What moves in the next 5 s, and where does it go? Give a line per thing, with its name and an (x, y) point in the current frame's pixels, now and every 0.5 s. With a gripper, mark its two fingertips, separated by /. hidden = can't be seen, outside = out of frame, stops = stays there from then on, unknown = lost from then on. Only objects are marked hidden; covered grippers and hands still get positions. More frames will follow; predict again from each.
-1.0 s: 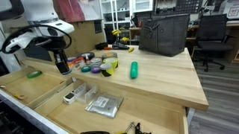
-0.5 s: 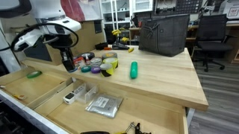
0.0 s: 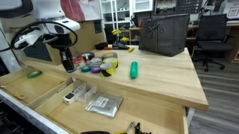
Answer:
small blue and white tape roll: (72, 70) (80, 64) (98, 59) (115, 59) (120, 57) (123, 56) (117, 61) (114, 66) (114, 74) (118, 75) (122, 71)
gripper: (74, 71)/(74, 70) (80, 64)/(80, 63) (100, 60)/(99, 59) (121, 60)/(121, 59) (129, 58)/(128, 57) (122, 56)/(122, 55) (117, 62)/(116, 61) (115, 67)/(114, 66) (116, 76)/(116, 74) (119, 76)/(119, 75) (122, 72)/(122, 70)

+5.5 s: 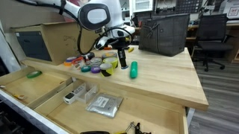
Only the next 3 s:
small blue and white tape roll: (125, 67) (125, 64) (124, 73) (117, 73) (115, 74) stops
gripper: (126, 68)/(126, 67) (126, 64)/(125, 63) (124, 64)/(124, 62) (125, 66)/(124, 59) (118, 61)/(117, 53) (96, 45)/(94, 39) (73, 27)/(72, 23)

